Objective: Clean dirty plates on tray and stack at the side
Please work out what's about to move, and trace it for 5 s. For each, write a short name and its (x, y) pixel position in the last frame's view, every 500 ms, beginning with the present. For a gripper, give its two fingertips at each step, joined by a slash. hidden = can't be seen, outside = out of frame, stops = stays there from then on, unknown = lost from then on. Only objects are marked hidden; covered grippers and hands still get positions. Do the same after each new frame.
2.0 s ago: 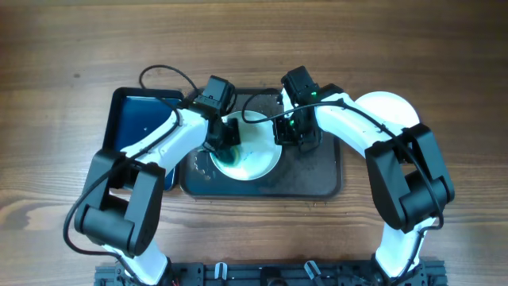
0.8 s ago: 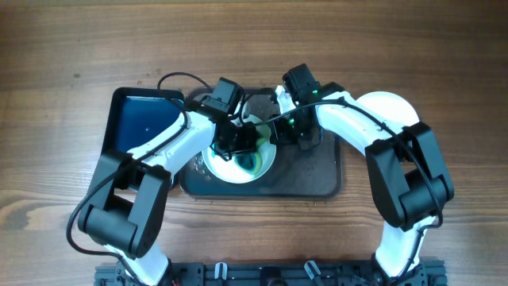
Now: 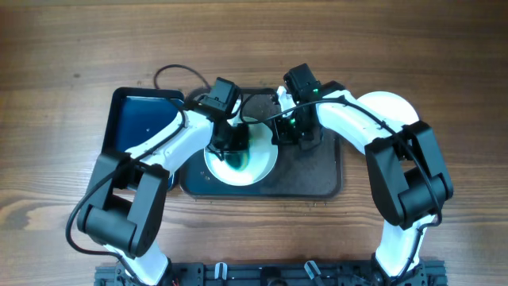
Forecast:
green sponge: (237, 156) (227, 156) (217, 156) (199, 147) (153, 122) (140, 122) (140, 118) (140, 115) (141, 116) (142, 116) (145, 123)
white plate: (240, 151) (238, 150) (235, 149) (236, 147) (243, 146) (249, 137) (263, 92) (260, 82) (221, 122) (392, 79) (388, 120)
robot's left gripper: (242, 147)/(242, 147) (221, 146)/(221, 146) (223, 145)/(223, 145) (198, 126)/(198, 126) (138, 111)/(138, 111) (132, 110)/(132, 109) (131, 106)/(132, 105) (131, 103)/(131, 103) (133, 104)/(133, 104) (134, 105)/(134, 105) (140, 112)/(140, 112)
robot's right gripper: (273, 142)/(274, 142) (270, 143)/(271, 143) (270, 141)/(271, 141) (272, 141)/(272, 141) (276, 139)/(279, 138) (290, 129)/(291, 129) (293, 96)/(294, 95) (284, 81)/(284, 81) (259, 108)/(260, 108) (424, 107)/(425, 107) (409, 137)/(416, 144)

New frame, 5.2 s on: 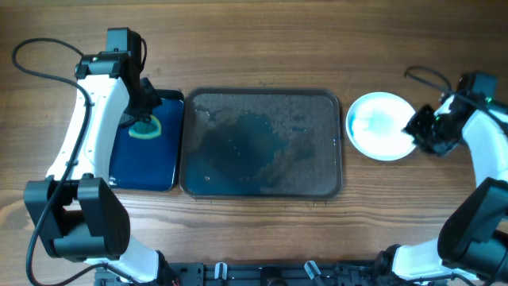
green sponge: (144, 126) (150, 144) stops
robot's left gripper: (140, 115)/(140, 115) (129, 140)/(157, 132) (116, 116)/(156, 104) (116, 116)/(156, 104) (117, 116)/(157, 104) (117, 116)/(157, 104) (117, 116)/(157, 104) (116, 116)/(156, 104) (105, 74)/(148, 60) (119, 150)/(160, 142) (120, 153)/(162, 147)
robot's right gripper: (403, 129)/(413, 139) (374, 94)/(391, 103) (362, 90)/(394, 93) (357, 94)/(405, 94) (357, 86)/(407, 74) (348, 146)/(393, 136) (342, 155)/(385, 141) stops

